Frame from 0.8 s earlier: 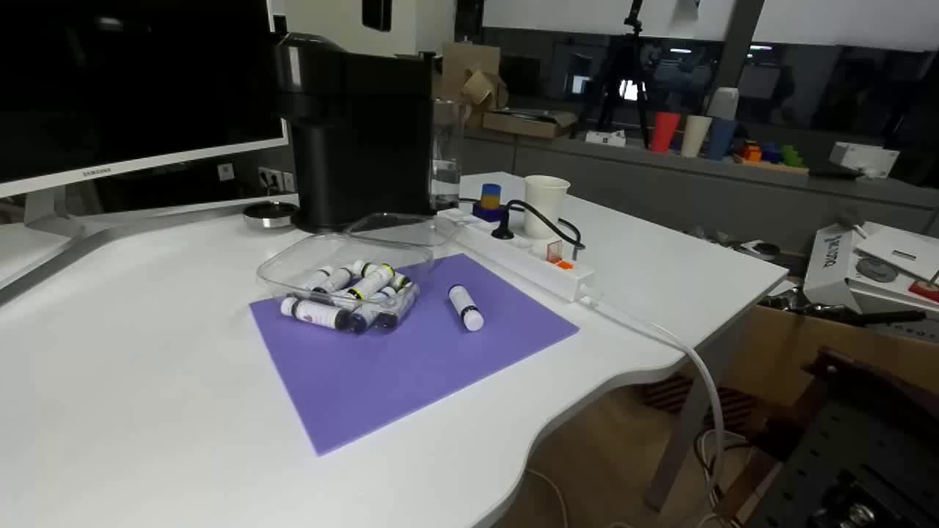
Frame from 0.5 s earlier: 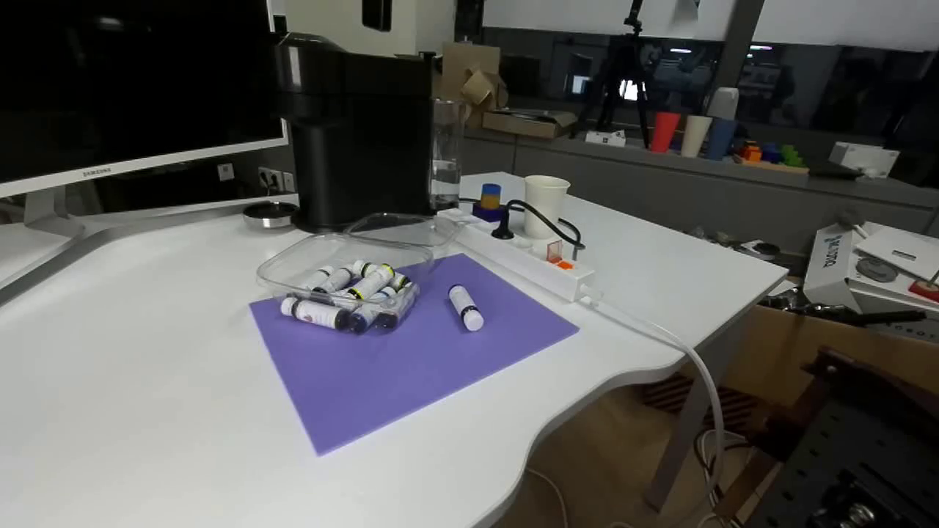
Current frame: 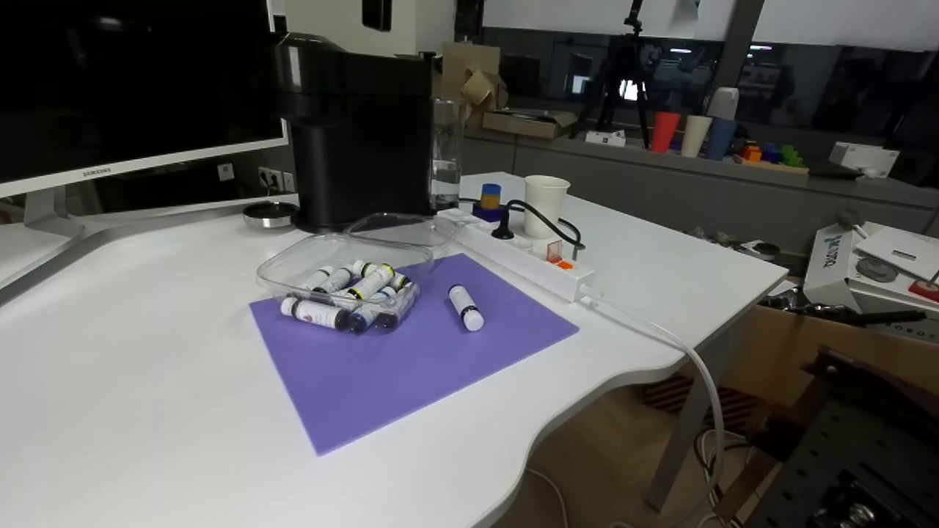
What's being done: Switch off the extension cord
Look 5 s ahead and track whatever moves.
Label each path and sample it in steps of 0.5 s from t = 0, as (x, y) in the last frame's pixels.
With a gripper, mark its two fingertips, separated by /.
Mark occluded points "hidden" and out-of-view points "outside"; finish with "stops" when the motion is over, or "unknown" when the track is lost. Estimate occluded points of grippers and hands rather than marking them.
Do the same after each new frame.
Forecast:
black robot gripper: outside (494, 79)/(566, 82) (528, 119)/(583, 117) (558, 177)/(582, 176) (561, 204)/(570, 206) (560, 212)/(568, 215) (561, 227)/(569, 230) (571, 247)/(578, 250) (577, 256)/(585, 259) (570, 254)/(578, 257) (560, 257)/(567, 260)

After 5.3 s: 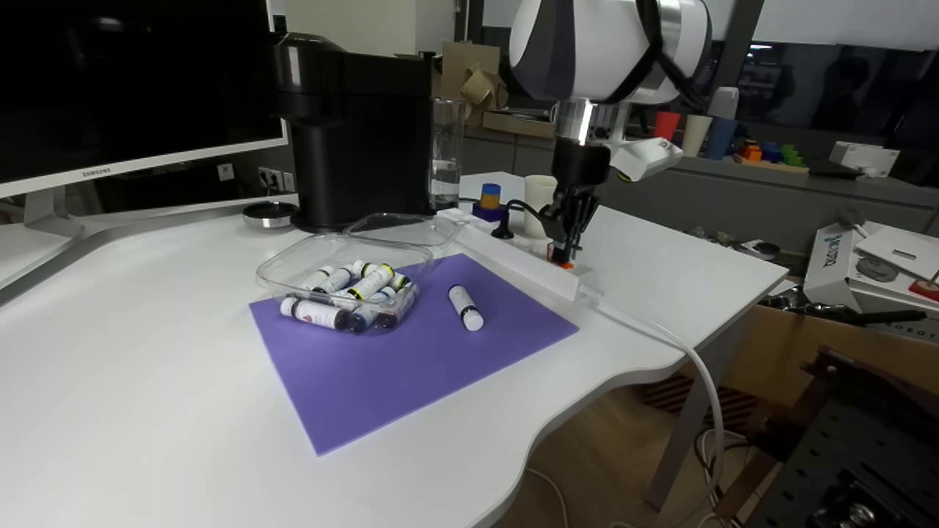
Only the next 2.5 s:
black robot gripper: (556, 263)/(563, 265) (559, 263)/(566, 266) (564, 266)/(571, 269) (569, 265)/(577, 268) (565, 255)/(576, 257) (562, 245)/(575, 247)

